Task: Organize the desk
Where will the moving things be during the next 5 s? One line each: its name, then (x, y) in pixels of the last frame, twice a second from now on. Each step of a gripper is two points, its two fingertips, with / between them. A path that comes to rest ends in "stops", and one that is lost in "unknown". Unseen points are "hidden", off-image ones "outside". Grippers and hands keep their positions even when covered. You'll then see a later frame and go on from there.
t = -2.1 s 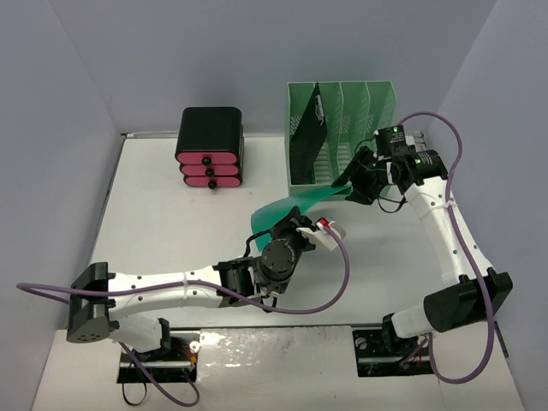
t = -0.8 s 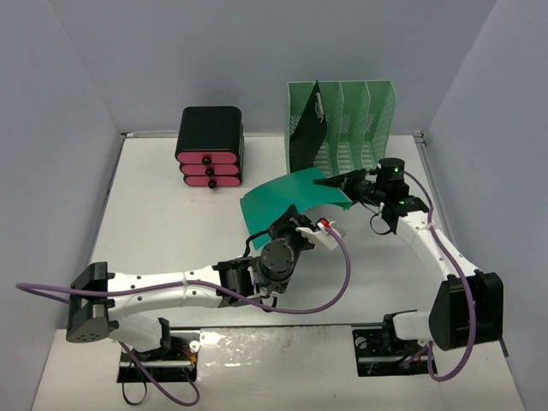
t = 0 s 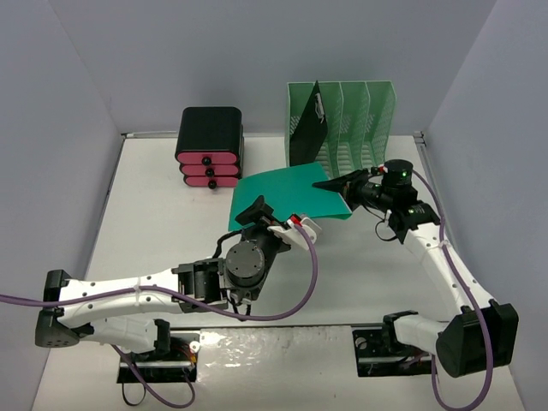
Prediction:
teal plastic folder: (287, 198) (288, 199) (289, 200) (291, 196) (296, 193) (301, 156) (315, 117) (359, 80) (384, 61) (403, 59) (390, 62)
robot's left gripper: (263, 196)/(282, 211) (234, 195)/(266, 219) (207, 195)/(246, 222) (183, 190)/(226, 214) (171, 188)/(215, 211) (166, 196)/(210, 217) (185, 205)/(227, 226) (199, 211)/(239, 232) (208, 211)/(246, 234) (212, 208)/(248, 231) (209, 203)/(245, 225)
robot's right gripper: (314, 185)/(314, 191) (318, 191)/(318, 197) (318, 193)/(318, 199) (319, 178)/(319, 184) (319, 171)/(320, 176) (321, 138)/(322, 142) (336, 102)/(338, 105) (392, 54)/(394, 58) (410, 52)/(414, 54) (408, 58)/(414, 59) (397, 65)/(403, 65)

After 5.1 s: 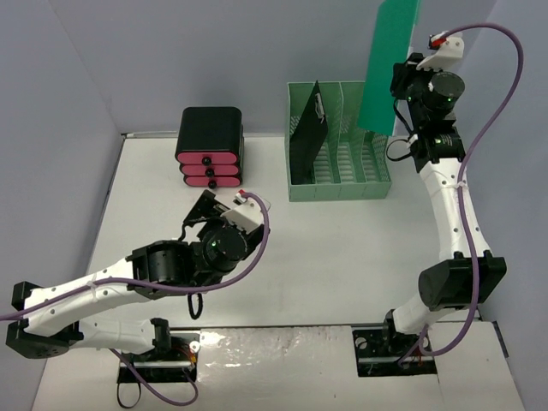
teal plastic folder: (389, 63) (377, 79) (368, 94) (363, 108) (361, 116) (360, 117) (354, 115) (354, 114) (349, 113) stops
robot's left gripper: (209, 203)/(245, 225) (214, 200)/(249, 221) (217, 198)/(252, 219) (220, 204)/(253, 225) (219, 204)/(252, 225) (220, 205)/(253, 225) (220, 207)/(254, 227) (216, 209)/(250, 228) stops
robot's right gripper: (397, 64)/(403, 64) (383, 77)/(389, 77) (375, 96)/(380, 96) (362, 114)/(367, 114) (359, 135)/(364, 135) (359, 134)/(365, 134) (347, 153)/(368, 154) (354, 143)/(376, 146) (370, 152)/(372, 153) (348, 166)/(349, 168) (344, 168)/(345, 170)

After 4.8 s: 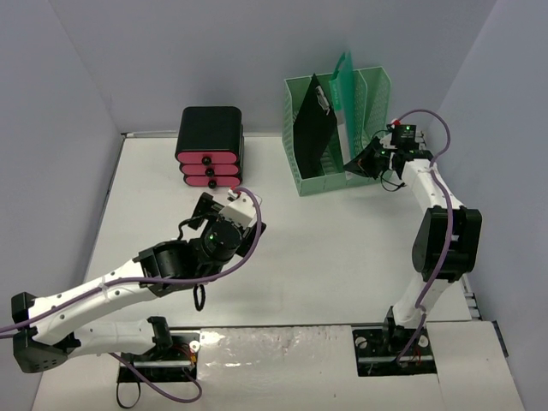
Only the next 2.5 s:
robot's right gripper: (345, 167)/(346, 168) (342, 176)/(344, 177) (349, 163)/(350, 165) (350, 166)/(351, 167) (351, 165)/(354, 168) (341, 156)/(365, 173)

